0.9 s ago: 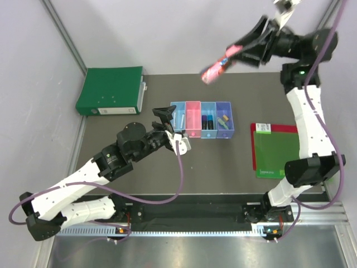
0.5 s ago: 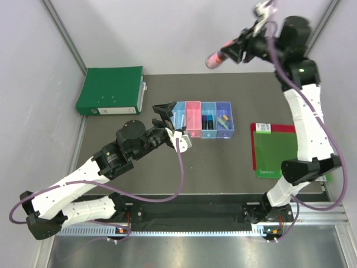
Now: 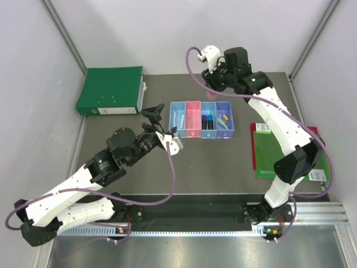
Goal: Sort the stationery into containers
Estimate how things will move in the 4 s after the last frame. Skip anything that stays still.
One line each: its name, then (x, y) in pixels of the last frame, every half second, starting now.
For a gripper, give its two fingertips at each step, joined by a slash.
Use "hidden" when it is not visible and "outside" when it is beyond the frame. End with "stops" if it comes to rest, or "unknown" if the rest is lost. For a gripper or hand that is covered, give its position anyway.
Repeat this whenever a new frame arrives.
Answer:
pink-capped pen tube: (213, 90) (197, 96) (192, 100) (191, 104) (193, 108) stops
robot's left gripper: (165, 104)/(176, 126) (156, 110)/(169, 131) (158, 112)/(170, 132) (158, 111)/(171, 131) (159, 110)/(171, 130) (160, 110)/(172, 131) (160, 108)/(172, 129) (146, 80)/(165, 99) (121, 95)/(140, 109)
robot's right gripper: (208, 85)/(214, 78) (192, 92)/(197, 86) (185, 99)/(190, 93) (184, 102)/(188, 96) (188, 105)/(192, 100) (187, 106)/(193, 99) (186, 106)/(198, 92) (220, 81)/(238, 64) (269, 109)/(291, 93)

